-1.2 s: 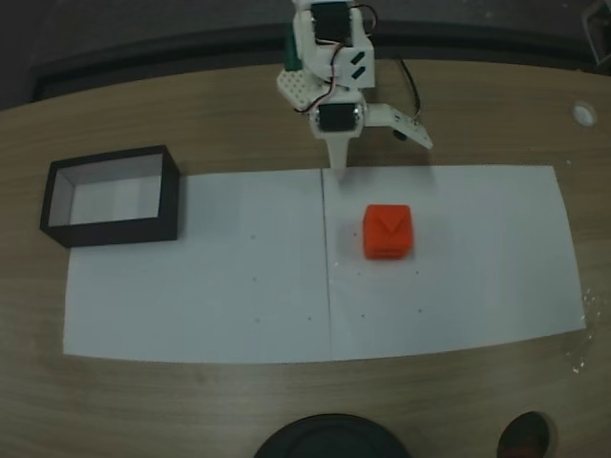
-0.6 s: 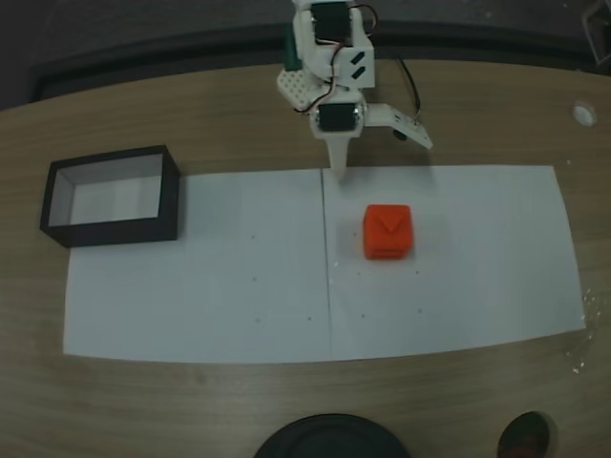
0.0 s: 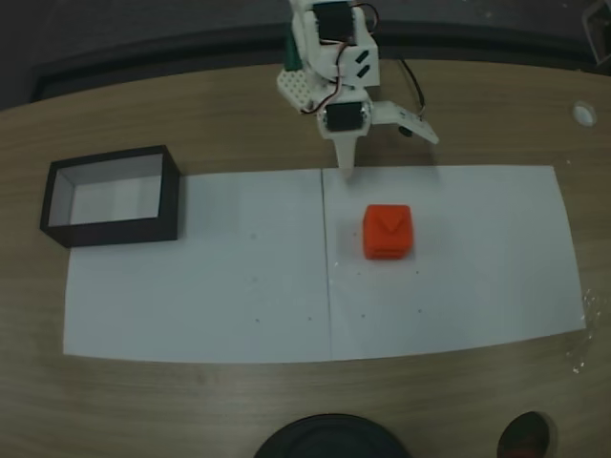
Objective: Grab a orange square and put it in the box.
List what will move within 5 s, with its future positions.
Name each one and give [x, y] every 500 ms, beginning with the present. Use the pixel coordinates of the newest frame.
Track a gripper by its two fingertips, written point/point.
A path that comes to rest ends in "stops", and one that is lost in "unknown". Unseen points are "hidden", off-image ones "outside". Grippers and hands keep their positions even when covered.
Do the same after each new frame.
orange cube: [388, 232] [388, 232] [388, 232] [388, 232] [388, 232] [379, 233] [248, 209] [118, 176] [96, 179] [88, 193] [79, 196]
gripper: [353, 195]/[353, 195] [378, 203]/[362, 201] [403, 196]/[381, 192] [407, 215]/[381, 193] [406, 237]/[382, 203] [414, 256]/[400, 235] [301, 269]/[299, 245] [55, 153]/[77, 144] [65, 197]/[86, 183] [59, 194]/[105, 169] [279, 164]/[279, 163]

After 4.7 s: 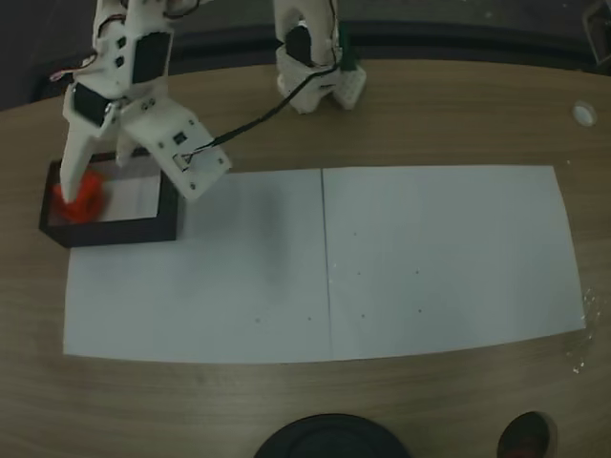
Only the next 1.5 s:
gripper: [72, 189]/[120, 167] [394, 91]/[394, 91] outside [335, 37]/[335, 37]

